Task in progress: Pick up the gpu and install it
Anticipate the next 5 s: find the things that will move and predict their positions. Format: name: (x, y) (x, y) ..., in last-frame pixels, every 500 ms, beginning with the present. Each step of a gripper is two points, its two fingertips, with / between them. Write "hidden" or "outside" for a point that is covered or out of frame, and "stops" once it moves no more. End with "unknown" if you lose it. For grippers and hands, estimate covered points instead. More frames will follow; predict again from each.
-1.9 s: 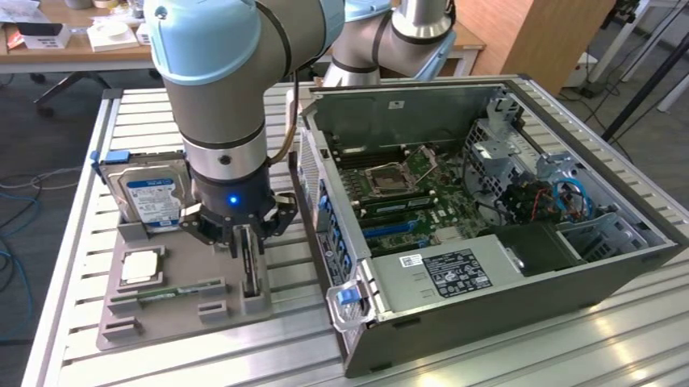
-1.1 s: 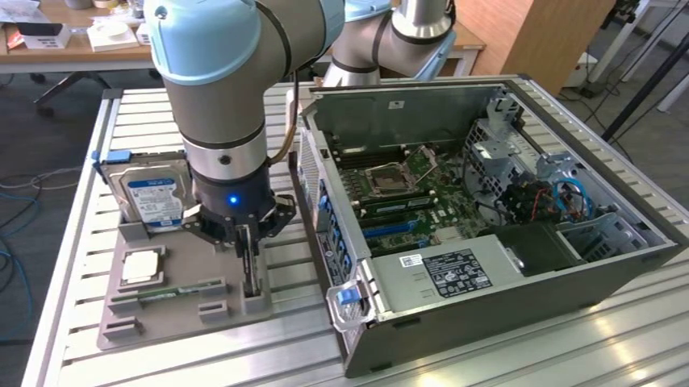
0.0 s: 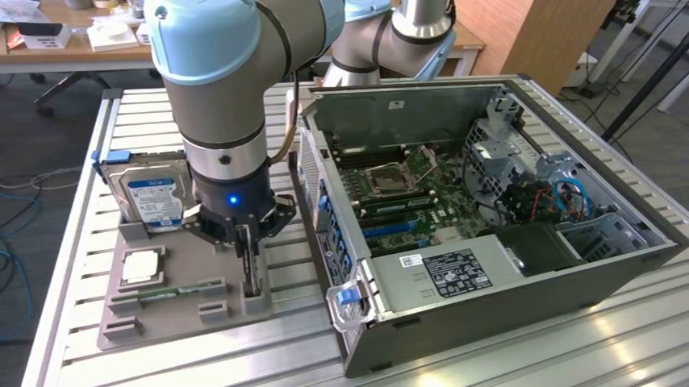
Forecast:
graphics card with black fan: (249, 249) (249, 249) (249, 248) (249, 245) (248, 241) (247, 234) (245, 227) (244, 219) (243, 210) (242, 201) (240, 192)
gripper: (255, 252)/(243, 254) (254, 252)/(242, 254) (254, 251)/(242, 253) (254, 247)/(242, 249) (253, 242)/(241, 244) (252, 236)/(240, 238) (251, 228)/(238, 230) (250, 220)/(237, 222) (249, 211)/(235, 213) (248, 202)/(234, 204) (247, 192)/(232, 194)

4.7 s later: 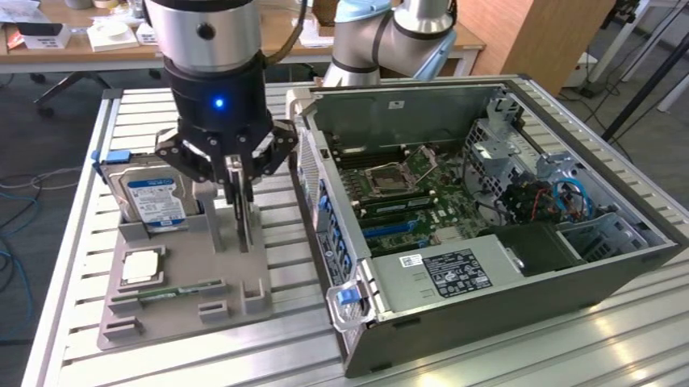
graphics card with black fan: (241, 198) (239, 188) (238, 178) (236, 168) (234, 159) (233, 150) (231, 141) (230, 133) (230, 129) (229, 124) (230, 120)
gripper: (248, 198)/(233, 200) (246, 188)/(231, 189) (245, 178)/(230, 179) (244, 168)/(228, 169) (243, 159)/(226, 160) (241, 149)/(225, 150) (240, 140)/(223, 142) (239, 133)/(222, 134) (239, 126)/(221, 127) stops

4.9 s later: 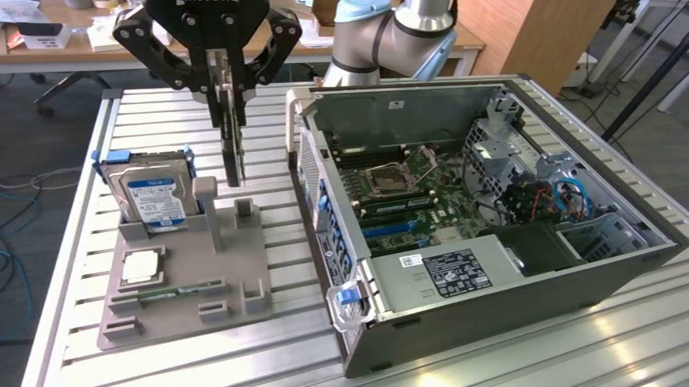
graphics card with black fan: (228, 120) (237, 120) (246, 119) (254, 118) (265, 116) (279, 115) (295, 113) (313, 112) (330, 110) (348, 109) (365, 107)
gripper: (238, 122)/(220, 123) (241, 122)/(223, 123) (251, 121)/(233, 122) (261, 120)/(243, 121) (272, 119)/(255, 120) (285, 118)/(268, 119) (300, 116)/(284, 118) (317, 115)/(301, 116) (334, 113)/(319, 115) (351, 112)/(336, 113) (369, 110)/(355, 111)

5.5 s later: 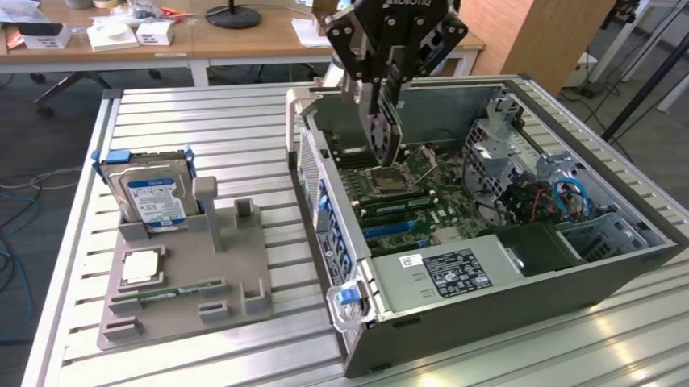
graphics card with black fan: (381, 105) (392, 104) (404, 102) (417, 101) (426, 100) (435, 98) (444, 96) (454, 95) (462, 94) (469, 93) (476, 92)
gripper: (386, 109)/(371, 110) (400, 108)/(386, 109) (413, 107)/(399, 108) (424, 106)/(411, 107) (435, 105)/(422, 106) (446, 104)/(433, 105) (457, 103)/(444, 104) (468, 102)/(455, 103) (476, 102)/(464, 102) (485, 101)/(473, 102) (491, 100)/(479, 101)

